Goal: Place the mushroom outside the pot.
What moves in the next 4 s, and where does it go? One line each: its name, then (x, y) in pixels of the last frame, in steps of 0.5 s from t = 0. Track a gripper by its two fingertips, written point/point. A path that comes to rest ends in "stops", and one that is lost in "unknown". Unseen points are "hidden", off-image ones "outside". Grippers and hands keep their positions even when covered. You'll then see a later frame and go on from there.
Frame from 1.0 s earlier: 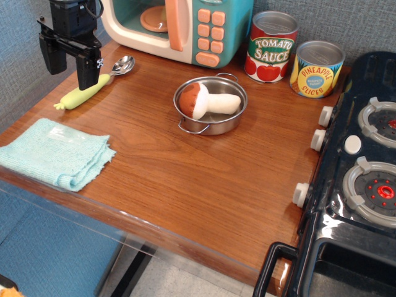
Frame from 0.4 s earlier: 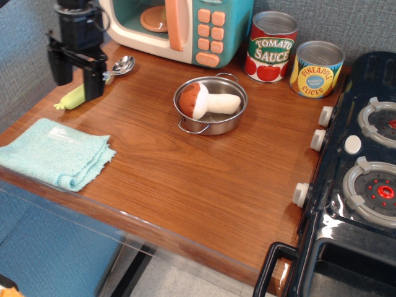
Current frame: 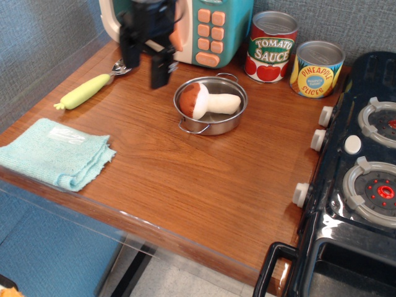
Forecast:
toy mushroom with brown cap: (207, 101) (207, 101) (207, 101) (207, 100) (207, 98) (202, 90) (178, 56) (145, 67) (127, 97)
black robot gripper: (131, 66)/(159, 86) (175, 56)/(204, 77) (188, 71)/(217, 92) (192, 78)/(216, 95) (196, 85)/(215, 98) (195, 83)/(210, 93) (169, 49)/(184, 59) (135, 61)/(153, 71) (111, 57)/(142, 73)

